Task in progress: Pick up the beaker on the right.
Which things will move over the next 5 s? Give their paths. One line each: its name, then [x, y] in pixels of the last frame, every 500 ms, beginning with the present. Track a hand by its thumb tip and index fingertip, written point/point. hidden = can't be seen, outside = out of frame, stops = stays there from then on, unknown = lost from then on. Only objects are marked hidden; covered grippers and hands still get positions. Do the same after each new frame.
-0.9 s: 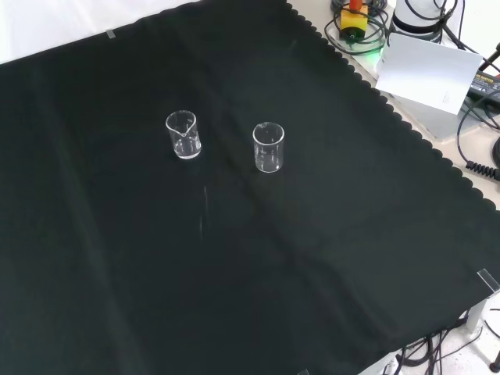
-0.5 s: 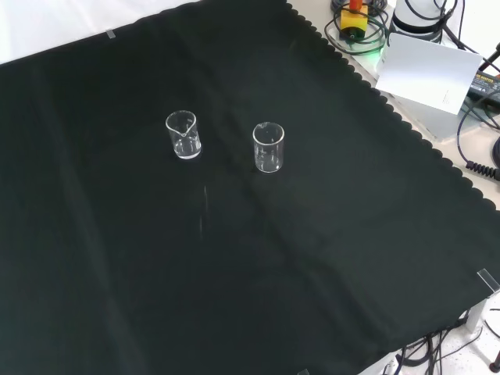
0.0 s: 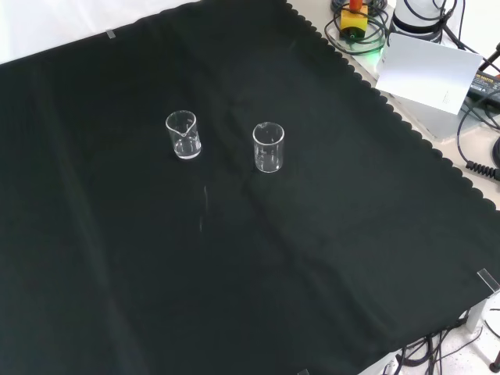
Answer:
white five-fingered robot hand: outside outside outside [227, 55]/[172, 41] [219, 59]/[162, 46] [208, 79]/[150, 69] [203, 101]/[145, 96] [207, 111]/[148, 108] [208, 118]/[149, 116] [203, 123]/[147, 123] [205, 129]/[151, 132]

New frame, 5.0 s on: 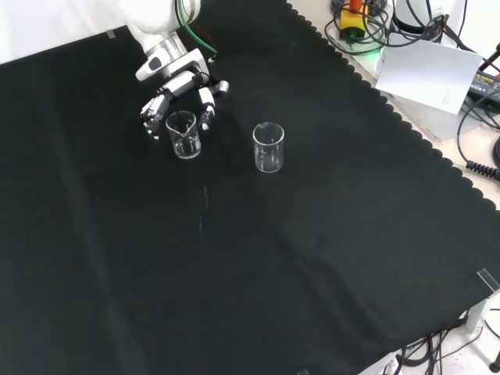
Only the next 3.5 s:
clear glass beaker: [184, 135] [183, 135] [183, 135] [182, 135] [182, 124] [183, 112] [196, 102] [214, 96]
white five-fingered robot hand: [205, 129]/[151, 132] [203, 132]/[153, 136] [202, 136]/[156, 140] [201, 139]/[159, 144] [202, 130]/[161, 131] [203, 122]/[162, 118] [218, 111]/[173, 108] [237, 104]/[191, 104]

